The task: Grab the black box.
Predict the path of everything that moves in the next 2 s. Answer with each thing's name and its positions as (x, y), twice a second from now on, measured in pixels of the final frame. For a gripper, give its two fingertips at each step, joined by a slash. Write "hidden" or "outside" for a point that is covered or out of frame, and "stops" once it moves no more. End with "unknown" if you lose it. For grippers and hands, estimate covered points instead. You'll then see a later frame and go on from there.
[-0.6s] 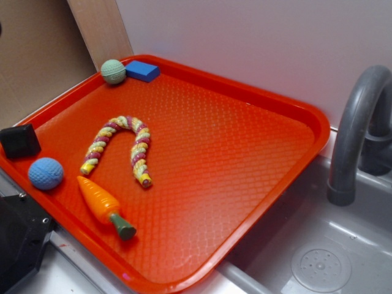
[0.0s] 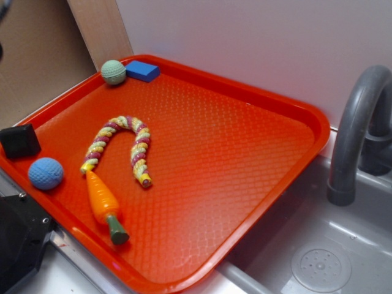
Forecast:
robot's right gripper: outside (19, 52)/(8, 76) (15, 73)/(2, 98) (19, 104)/(5, 131) (31, 134)/(18, 156)

